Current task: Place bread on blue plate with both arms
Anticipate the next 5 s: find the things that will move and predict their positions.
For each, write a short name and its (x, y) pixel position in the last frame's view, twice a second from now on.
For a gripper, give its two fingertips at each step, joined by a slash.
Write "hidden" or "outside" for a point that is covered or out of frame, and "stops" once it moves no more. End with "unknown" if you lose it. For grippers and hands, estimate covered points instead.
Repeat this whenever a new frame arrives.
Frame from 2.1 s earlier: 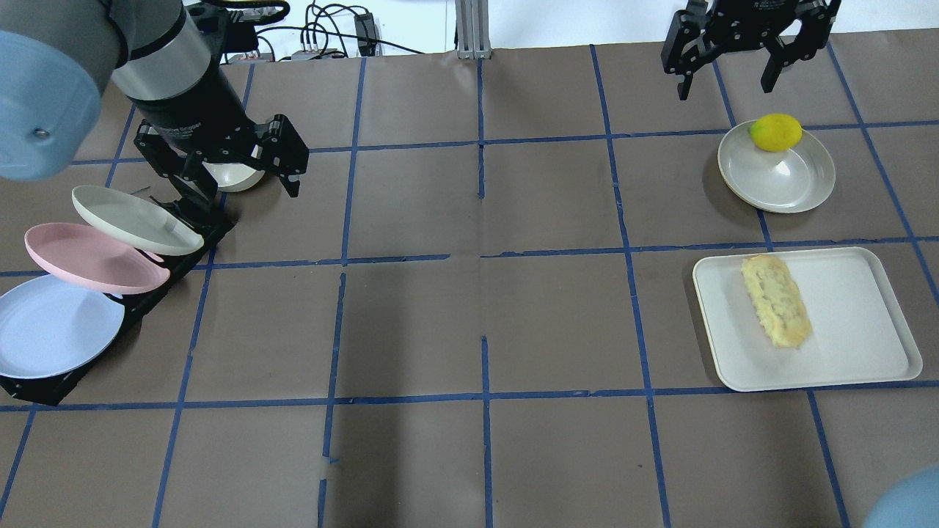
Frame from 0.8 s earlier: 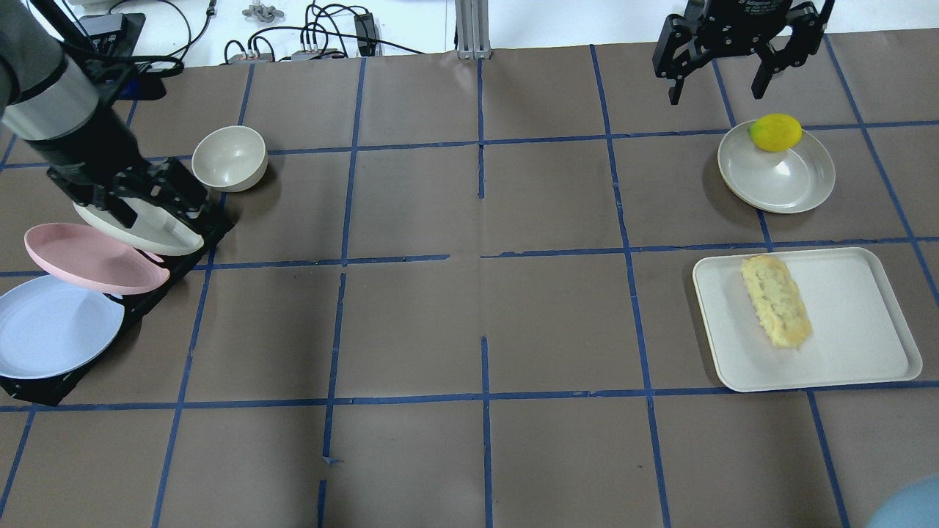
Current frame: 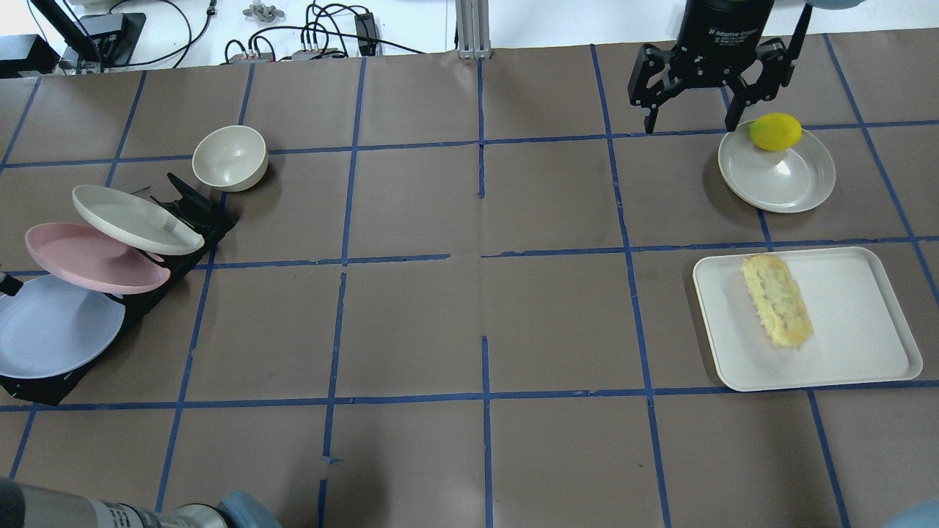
blue plate: (53, 326) (53, 326) (53, 326) (53, 326) (53, 327) (47, 330) (26, 330) (4, 330) (42, 295) (125, 256) (317, 235)
robot's left gripper: outside/(14, 290) outside outside/(5, 300) outside/(20, 302) (6, 307)/(19, 309) (8, 308)/(10, 309) outside outside outside (118, 206)/(120, 207) (280, 202)/(283, 203)
robot's right gripper: (651, 129)/(726, 128) (650, 152)/(725, 153) (654, 150)/(729, 151) (657, 146)/(732, 147) (658, 145)/(734, 146) (658, 147)/(733, 148) stops

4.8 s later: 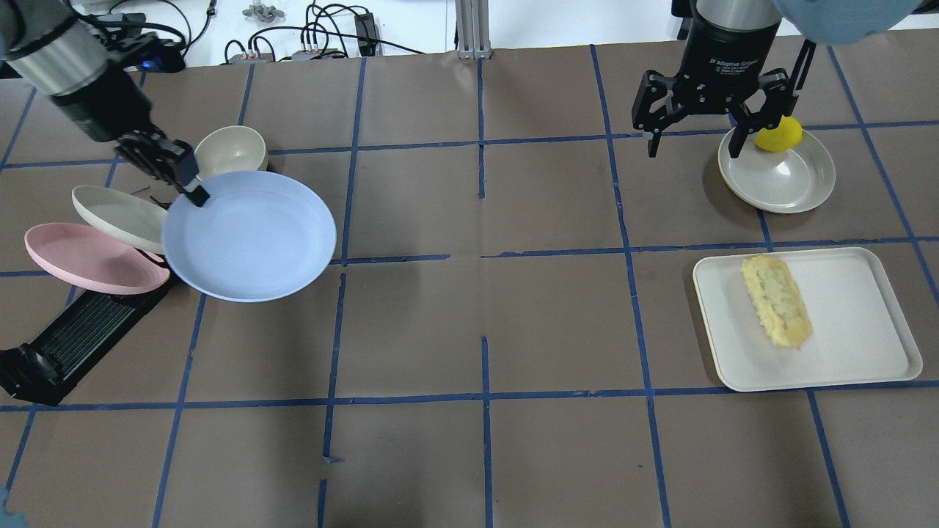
blue plate: (249, 236) (399, 237) (458, 251) (463, 255) stops
yellow bread slice: (776, 299) (776, 299) (776, 299) (776, 299) (776, 299) (777, 300) (792, 316) (764, 281) (702, 226) (574, 200) (512, 201)
robot's left gripper: (221, 202)/(223, 203) (356, 209)/(358, 210) (413, 229)/(416, 229) (409, 217)/(430, 216) (325, 188)/(385, 190) (272, 164)/(346, 171) (241, 153)/(317, 162) (209, 148)/(288, 156) (211, 152)/(290, 159) (207, 151)/(286, 159) (204, 149)/(283, 157)
robot's right gripper: (654, 152)/(729, 153) (655, 157)/(729, 158) (709, 194)/(776, 193) (750, 237)/(809, 231) (741, 262)/(793, 252) (736, 286)/(784, 277) (765, 296)/(788, 291) (757, 262)/(766, 261) (665, 178)/(672, 178) (551, 160)/(558, 161) (511, 189)/(517, 191)

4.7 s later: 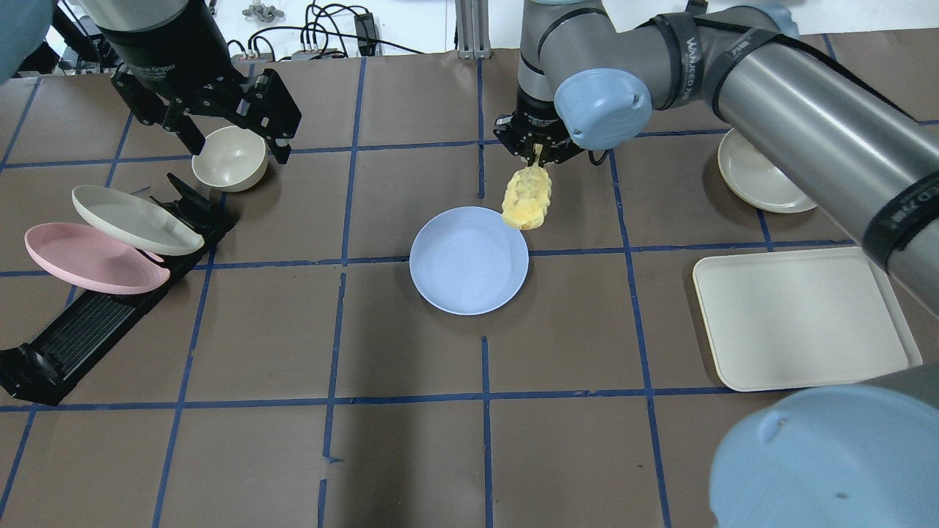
yellow bread slice: (527, 195) (505, 205) (483, 214) (474, 217) (476, 214) stops
robot's left gripper: (205, 150)/(285, 158) (202, 150)/(281, 157) (202, 152)/(280, 157) (206, 154)/(282, 160) (207, 153)/(283, 160) (208, 155)/(284, 161) (217, 164)/(291, 170) (225, 178)/(298, 185) stops
robot's right gripper: (533, 169)/(539, 171) (504, 194)/(509, 196) (484, 198)/(490, 201) (477, 190)/(504, 202) (501, 150)/(551, 165) (611, 125)/(673, 127) (674, 147)/(739, 143) (688, 176)/(756, 175) (676, 176)/(743, 173) stops

